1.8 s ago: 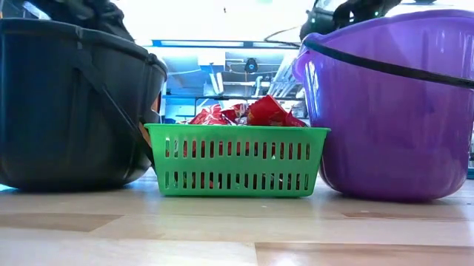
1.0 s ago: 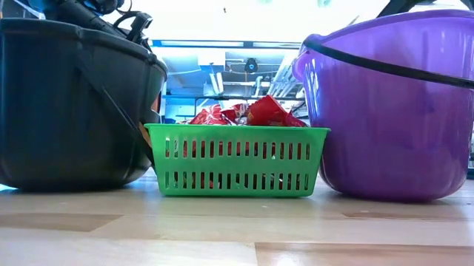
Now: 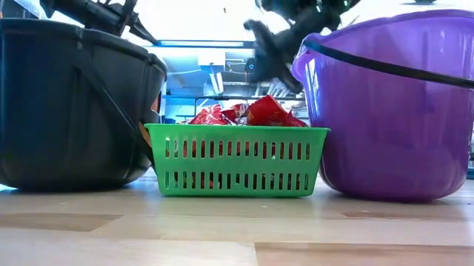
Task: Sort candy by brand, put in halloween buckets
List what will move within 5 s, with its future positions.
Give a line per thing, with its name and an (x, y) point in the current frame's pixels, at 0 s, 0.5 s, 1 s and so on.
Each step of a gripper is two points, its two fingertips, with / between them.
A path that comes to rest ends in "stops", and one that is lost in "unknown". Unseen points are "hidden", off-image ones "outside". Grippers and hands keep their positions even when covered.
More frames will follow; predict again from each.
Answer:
left gripper: (159, 44)/(147, 64) (156, 49)/(144, 68) (156, 51)/(144, 70) (157, 49)/(145, 68) (157, 41)/(147, 60) (158, 33)/(150, 51) (158, 27)/(153, 43) (156, 33)/(150, 48) (156, 34)/(149, 49) (156, 36)/(149, 51) (155, 37)/(148, 53)
right gripper: (248, 80)/(253, 83) (225, 102)/(232, 104) (235, 151)/(247, 153) (241, 164)/(248, 165) (232, 147)/(239, 149) (221, 126)/(228, 128) (218, 120)/(227, 122) (241, 153)/(252, 154) (244, 162)/(251, 164) (241, 147)/(248, 149) (239, 131)/(247, 133)

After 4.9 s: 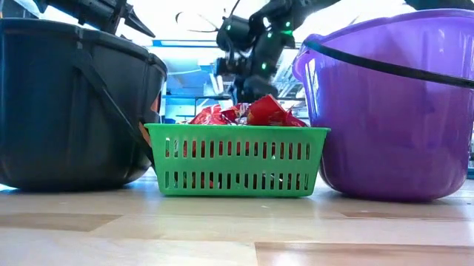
left gripper: (156, 37)/(148, 52) (155, 39)/(147, 55) (155, 40)/(147, 56) (156, 41)/(147, 57) (156, 41)/(147, 57) (157, 43)/(147, 60) (157, 44)/(147, 61) (158, 42)/(147, 60) (154, 49)/(143, 66) (131, 82)/(120, 94) (115, 122)/(104, 129)
right gripper: (237, 128)/(245, 129) (245, 145)/(255, 149) (251, 159)/(261, 164) (248, 159)/(257, 164) (249, 160)/(253, 163) outside outside (149, 19)/(153, 33) (167, 11)/(171, 37) (232, 61)/(240, 77) (244, 75)/(252, 88)

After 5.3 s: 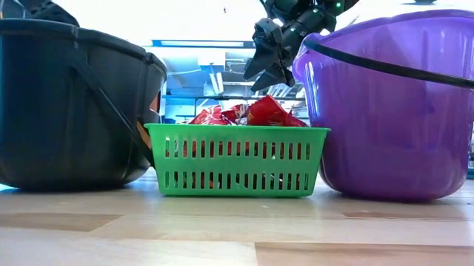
left gripper: (107, 148)/(96, 151) (107, 129)/(103, 131) (115, 74)/(111, 77) (78, 22)/(75, 26) (82, 41)/(67, 43) (117, 55)/(101, 62) (157, 64)/(144, 76) (197, 72)/(187, 91) (196, 72)/(187, 90) (177, 18)/(174, 37) (172, 19)/(168, 37)
right gripper: (244, 78)/(251, 90) (245, 79)/(252, 91) (245, 79)/(252, 92) (246, 80)/(252, 92) (245, 73)/(253, 87) (272, 94)/(282, 107) (306, 123)/(318, 133) (341, 151)/(354, 159) (342, 158)/(348, 161) (326, 129)/(330, 133) (211, 49)/(215, 54)

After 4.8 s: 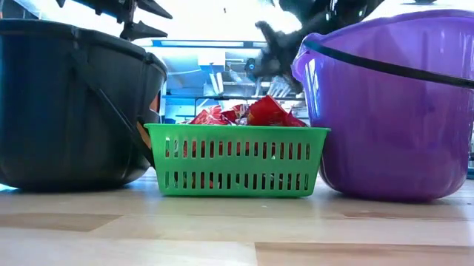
blue wrapped candy: (243, 77) (150, 14) hidden hidden hidden hidden hidden hidden hidden hidden hidden
left gripper: (173, 18)/(168, 35) (170, 19)/(169, 38) (170, 21)/(166, 40) (158, 82)/(148, 94) (146, 127)/(133, 135) (140, 140)/(131, 145) (134, 153)/(130, 155) (156, 98)/(152, 101) (158, 120)/(150, 124) (147, 150)/(136, 153) (147, 157)/(137, 160)
right gripper: (250, 72)/(253, 77) (154, 15)/(157, 20) (107, 27)/(117, 40) (175, 38)/(183, 54) (219, 46)/(225, 63) (222, 49)/(228, 67) (226, 53)/(231, 70) (225, 53)/(230, 70) (223, 51)/(229, 70) stops

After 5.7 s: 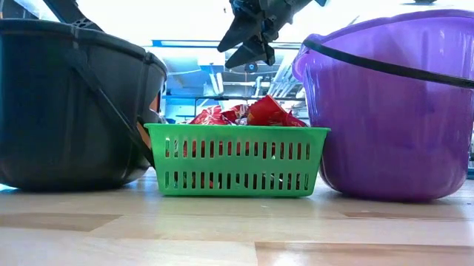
left gripper: (152, 161)/(142, 163) (152, 148)/(149, 150) (166, 90)/(162, 94) (137, 75)/(128, 79) (109, 59)/(94, 64) (119, 55)/(103, 61) (154, 58)/(142, 68) (189, 61)/(181, 74) (196, 64)/(187, 78) (194, 67)/(185, 80) (195, 73)/(187, 84)
right gripper: (218, 50)/(225, 67) (213, 46)/(221, 62) (213, 45)/(220, 62) (229, 39)/(235, 55) (245, 33)/(250, 49) (275, 54)/(282, 68) (315, 94)/(325, 104) (355, 133)/(369, 141) (360, 153)/(373, 158) (359, 158)/(368, 162) (338, 144)/(349, 148)

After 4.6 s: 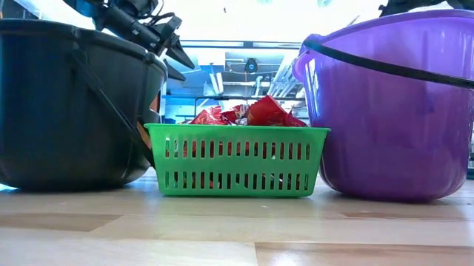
silver and blue candy bar: hidden hidden hidden hidden hidden hidden hidden hidden hidden (214, 74) (141, 16)
left gripper: (194, 68)/(185, 80) (196, 74)/(187, 85) (195, 75)/(186, 86) (195, 75)/(185, 86) (194, 76)/(185, 87) (194, 76)/(185, 87) (193, 77)/(184, 88) (195, 74)/(185, 87) (200, 50)/(193, 66) (202, 22)/(199, 41) outside
right gripper: (359, 159)/(367, 162) (333, 140)/(344, 145) (343, 146)/(353, 151) (353, 152)/(363, 157) (321, 140)/(331, 145) (279, 122)/(290, 128) (277, 140)/(288, 145) (284, 159)/(292, 162) (272, 136)/(277, 138) (218, 69)/(222, 73) (139, 2)/(141, 8)

